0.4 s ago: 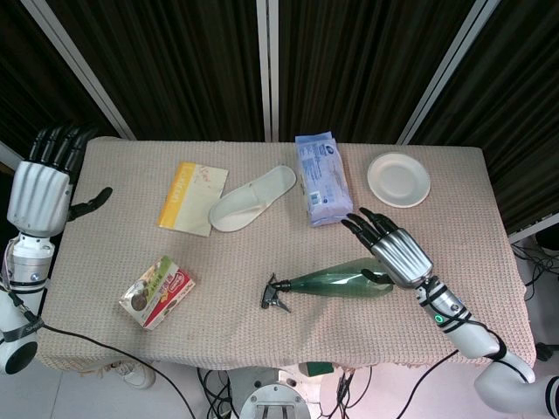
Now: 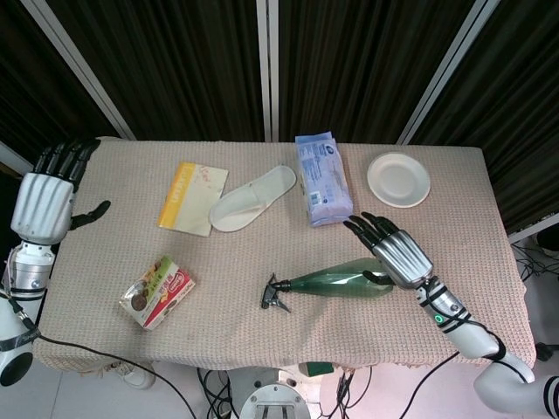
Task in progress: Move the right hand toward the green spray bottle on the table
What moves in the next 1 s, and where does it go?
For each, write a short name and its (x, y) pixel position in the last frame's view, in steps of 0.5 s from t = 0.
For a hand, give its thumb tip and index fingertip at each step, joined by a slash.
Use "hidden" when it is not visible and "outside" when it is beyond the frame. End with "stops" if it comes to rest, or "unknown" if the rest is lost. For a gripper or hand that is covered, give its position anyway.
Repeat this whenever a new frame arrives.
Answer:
left robot hand: (108, 203)/(98, 141) (60, 257)/(43, 201) (60, 271)/(40, 218)
right robot hand: (363, 272)/(344, 223) (300, 305)/(270, 285) (266, 350)/(221, 343)

